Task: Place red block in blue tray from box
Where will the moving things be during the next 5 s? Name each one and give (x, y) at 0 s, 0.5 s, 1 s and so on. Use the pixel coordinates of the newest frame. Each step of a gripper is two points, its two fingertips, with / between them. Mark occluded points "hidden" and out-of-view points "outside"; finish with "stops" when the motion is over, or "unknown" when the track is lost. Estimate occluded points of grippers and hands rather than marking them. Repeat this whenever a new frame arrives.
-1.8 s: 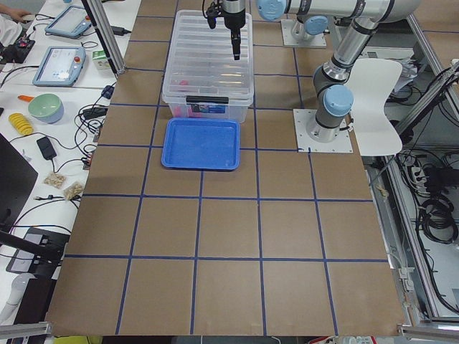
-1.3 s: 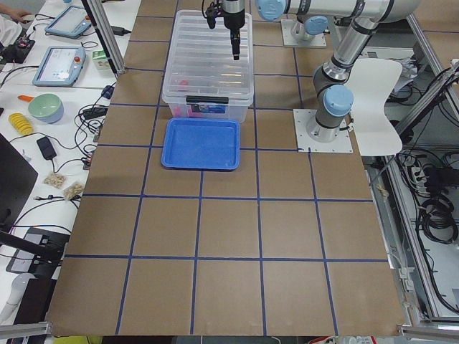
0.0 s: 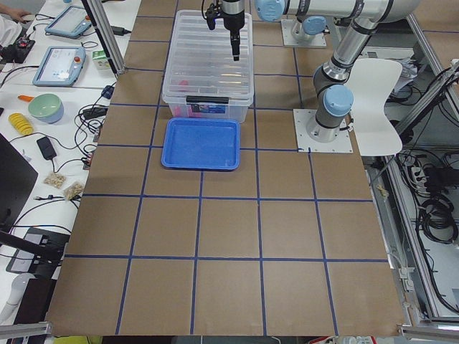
clear plastic box lid: (210, 54) (210, 53) (210, 52) (211, 46) (211, 40) (212, 34) (212, 29) (213, 24) (214, 20) stops
robot's left gripper: (237, 61)/(236, 47) (237, 61)/(236, 47) (238, 62)/(237, 48) (238, 62)/(237, 48) (237, 62)/(237, 48) (237, 62)/(237, 48) (237, 62)/(236, 48) (238, 60)/(238, 46) (233, 65)/(235, 51) (220, 75)/(228, 61) (212, 88)/(223, 76)
robot's right gripper: outside (212, 16)/(214, 6) (211, 20)/(212, 11) (211, 14)/(211, 5) (211, 9)/(211, 0) (211, 5)/outside outside outside outside outside outside

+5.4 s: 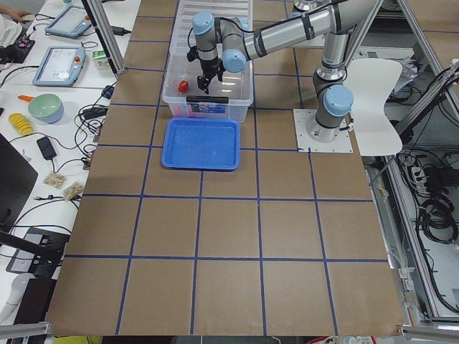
red block: hidden hidden hidden hidden hidden hidden (198, 90) (197, 81) (196, 86) (199, 115) (200, 130)
robot's left gripper: (208, 94)/(220, 83) (203, 96)/(217, 87) (201, 100)/(215, 91) (198, 104)/(212, 95) (198, 106)/(211, 97) (200, 104)/(206, 100) (195, 95)/(201, 92) (195, 80)/(200, 76) (193, 90)/(196, 85) (196, 121)/(197, 114) (198, 138)/(198, 132)

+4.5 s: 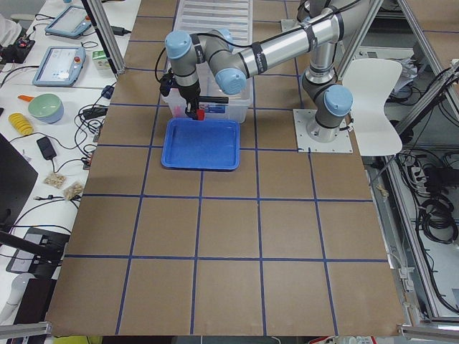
red block: (199, 114) (200, 129) (201, 139) (202, 141) stops
robot's left gripper: (196, 119)/(197, 113) (198, 137)/(198, 130) (201, 144)/(201, 138) (202, 147)/(202, 140) (201, 148)/(201, 142) (200, 151)/(201, 137) (198, 141)/(199, 125) (202, 107)/(203, 90) (217, 63)/(217, 48) (229, 52)/(230, 37) (234, 54)/(234, 40)

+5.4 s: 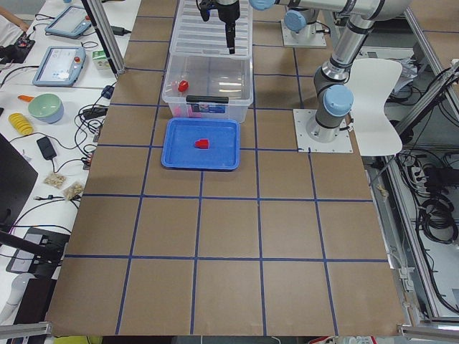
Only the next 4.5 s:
clear plastic box lid: (214, 19) (213, 21) (213, 25) (212, 31) (212, 37) (211, 43) (211, 49) (210, 53) stops
robot's right gripper: outside outside outside (219, 0)/outside (216, 4)/outside (214, 9)/(216, 1) (214, 13)/(216, 5) (212, 12)/(214, 4) outside outside

